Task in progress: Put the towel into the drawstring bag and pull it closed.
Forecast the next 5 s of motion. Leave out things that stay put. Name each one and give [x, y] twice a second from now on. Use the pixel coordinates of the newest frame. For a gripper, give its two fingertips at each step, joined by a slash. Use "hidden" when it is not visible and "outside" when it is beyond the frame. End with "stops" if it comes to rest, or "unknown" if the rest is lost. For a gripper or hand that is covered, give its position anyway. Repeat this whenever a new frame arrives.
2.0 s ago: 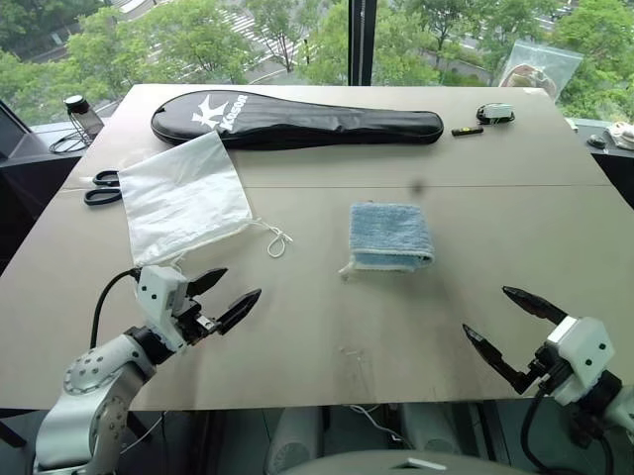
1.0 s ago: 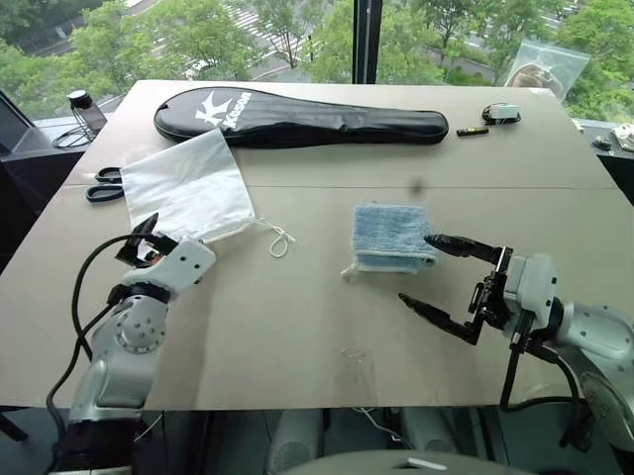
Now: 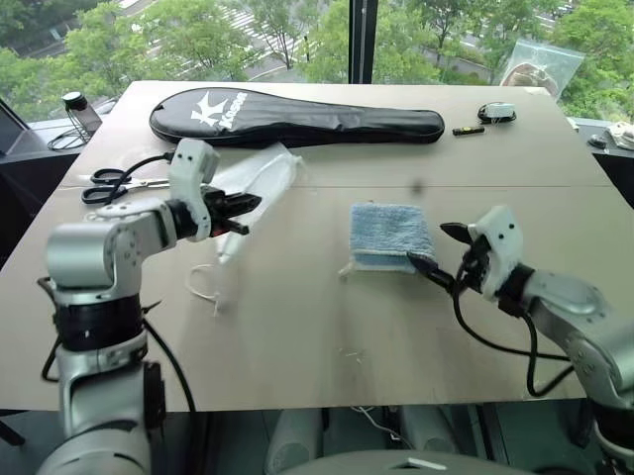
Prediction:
white drawstring bag: [245, 193] [291, 201] [305, 199] [325, 198] [317, 206] [340, 193] [353, 201] [356, 212] [380, 227] [372, 213] [359, 205]
light blue towel: [392, 237] [376, 238] [366, 241] [345, 234] [355, 240] [356, 260] [354, 288] [348, 293] [369, 324] [361, 271] [348, 225]
left gripper: [260, 198]/[262, 201] [307, 201]/[309, 204] [328, 202]/[331, 205] [341, 212]/[343, 215] [344, 222]/[347, 225] [353, 204]/[356, 207] [354, 218]/[356, 221] [354, 234]/[356, 237] [370, 254]/[372, 257] [365, 220]/[367, 223] [359, 217]/[361, 220]
right gripper: [440, 226]/[407, 253] [378, 239]/[374, 242] [379, 246]/[376, 249] [362, 236]/[359, 243] [363, 241]/[361, 246] [362, 261]/[360, 264] [364, 286]/[361, 289] [371, 289]/[369, 293] [391, 319]/[389, 324] [378, 271]/[375, 276] [363, 233]/[360, 237]

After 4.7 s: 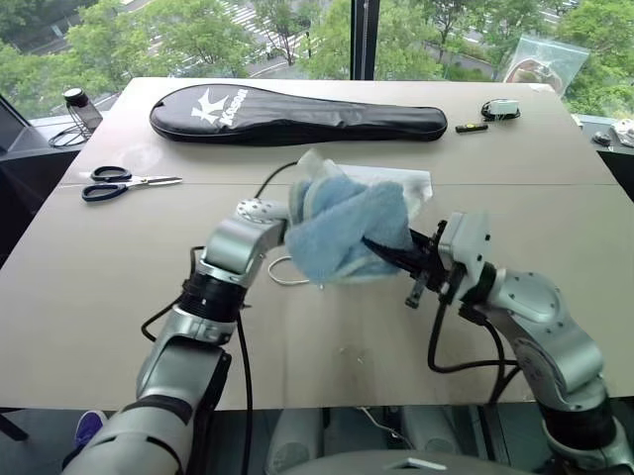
white drawstring bag: [364, 205] [356, 205] [348, 205] [339, 200] [345, 197] [357, 191] [351, 191] [334, 179] [323, 147] [339, 120] [361, 110]
light blue towel: [347, 228] [350, 223] [353, 218] [366, 237] [366, 259] [348, 247] [340, 236] [340, 236] [350, 225] [362, 206] [378, 191]
left gripper: [360, 214]/[362, 217] [359, 219]/[361, 222] [359, 225]/[361, 228] [354, 212]/[356, 215] [351, 199]/[354, 202] [352, 199]/[354, 202] [346, 202]/[348, 205] [349, 210]/[351, 213] [355, 219]/[357, 222] [350, 209]/[352, 212] [355, 193]/[357, 196]
right gripper: [366, 236]/[363, 239] [362, 230]/[359, 234] [358, 225]/[355, 229] [372, 243]/[369, 247] [374, 257]/[371, 260] [358, 242]/[355, 246] [348, 232]/[346, 237] [343, 229]/[341, 233] [350, 219]/[347, 222] [360, 206]/[357, 209] [375, 188]/[372, 191]

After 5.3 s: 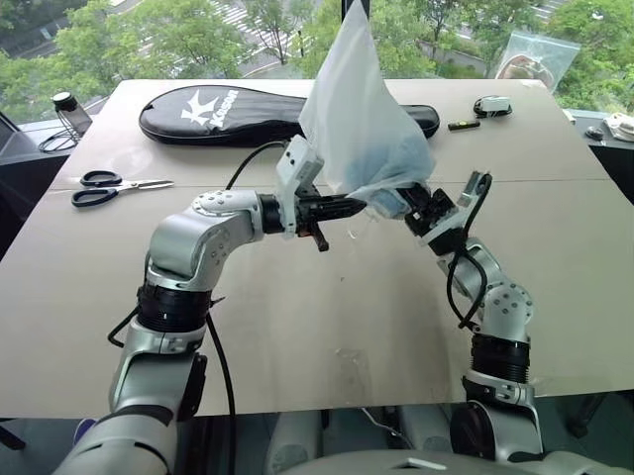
white drawstring bag: [363, 120] [312, 141] [318, 141] [321, 133] [338, 95] [355, 57] [317, 118] [345, 162] [340, 203] [325, 236] [323, 236]
light blue towel: [385, 177] [372, 172] [366, 173] [357, 164] [372, 128] [387, 91] [338, 124] [358, 162] [355, 194] [345, 224] [347, 229]
left gripper: [365, 202]/[367, 205] [387, 209]/[389, 212] [390, 198]/[392, 202] [390, 191]/[392, 195] [392, 168]/[394, 172] [393, 145]/[395, 149] [382, 179]/[384, 183] [390, 200]/[392, 203] [403, 190]/[405, 193] [381, 219]/[383, 222] [355, 208]/[357, 211]
right gripper: [389, 179]/[385, 182] [375, 180]/[371, 183] [367, 183]/[363, 186] [362, 179]/[358, 182] [377, 146]/[373, 150] [392, 113]/[388, 117] [352, 147]/[348, 151] [373, 164]/[370, 168] [369, 195]/[367, 199] [358, 227]/[355, 232] [393, 203]/[361, 234]

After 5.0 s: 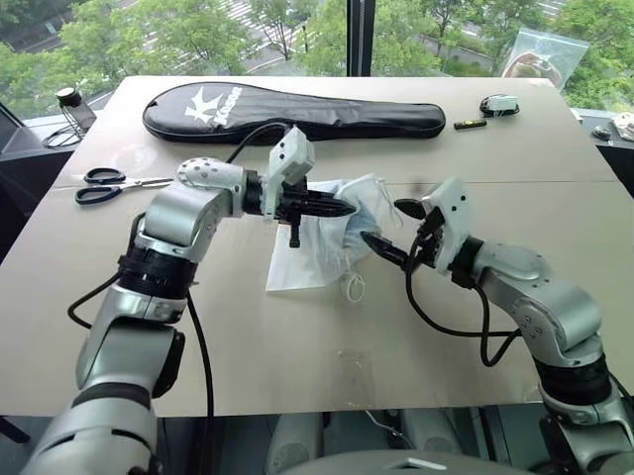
white drawstring bag: [323, 236] [327, 211] [324, 213] [326, 213] [360, 184] [367, 191] [374, 199] [377, 201] [377, 203] [381, 203] [385, 205]
light blue towel: [347, 229] [343, 213] [342, 214] [344, 214] [362, 193] [371, 199] [380, 205] [384, 206] [384, 208] [388, 207] [393, 208]
left gripper: [355, 208]/[357, 211] [351, 193]/[352, 196] [353, 195]/[354, 198] [355, 196]/[356, 199] [354, 155]/[355, 158] [335, 171]/[341, 179] [317, 186]/[327, 200] [312, 191]/[323, 206] [315, 188]/[327, 204] [323, 189]/[331, 201] [333, 192]/[337, 198]
right gripper: [393, 203]/[361, 234] [414, 209]/[382, 225] [393, 230]/[364, 243] [388, 230]/[384, 233] [395, 148]/[392, 151] [406, 147]/[403, 150] [417, 145]/[414, 148] [424, 143]/[422, 146] [428, 146]/[425, 149] [434, 144]/[431, 147] [440, 142]/[437, 145]

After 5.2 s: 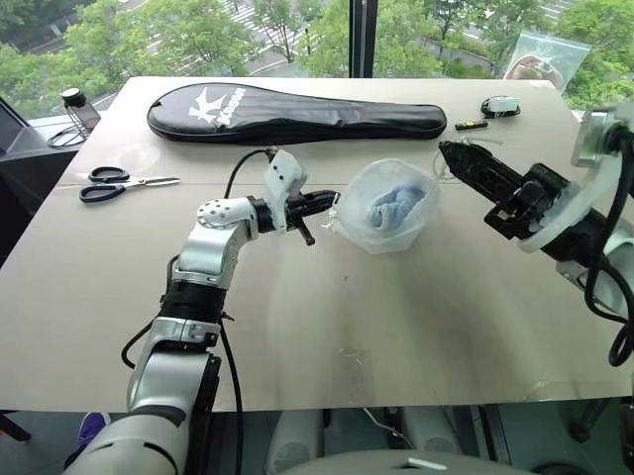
white drawstring bag: [386, 206] [382, 150] [379, 103] [387, 103] [390, 101] [397, 111] [397, 136] [402, 144] [413, 156] [410, 178] [389, 219]
light blue towel: [395, 208] [385, 155] [377, 117] [383, 137] [382, 140] [391, 145] [403, 160] [410, 167] [421, 174] [415, 186] [392, 226]
left gripper: [338, 193]/[340, 196] [303, 116]/[306, 120] [277, 36]/[280, 39] [272, 1]/[275, 3] [253, 6]/[256, 9] [227, 33]/[230, 36] [201, 71]/[205, 74] [217, 67]/[221, 70] [286, 171]/[288, 174] [288, 237]/[290, 239] [256, 245]/[276, 265]
right gripper: [442, 142]/[439, 144] [477, 121]/[474, 125] [519, 86]/[516, 89] [590, 0]/[586, 2] [610, 0]/[607, 4] outside outside outside [463, 277]/[460, 281] [467, 299]/[452, 315] [489, 292]/[459, 321]

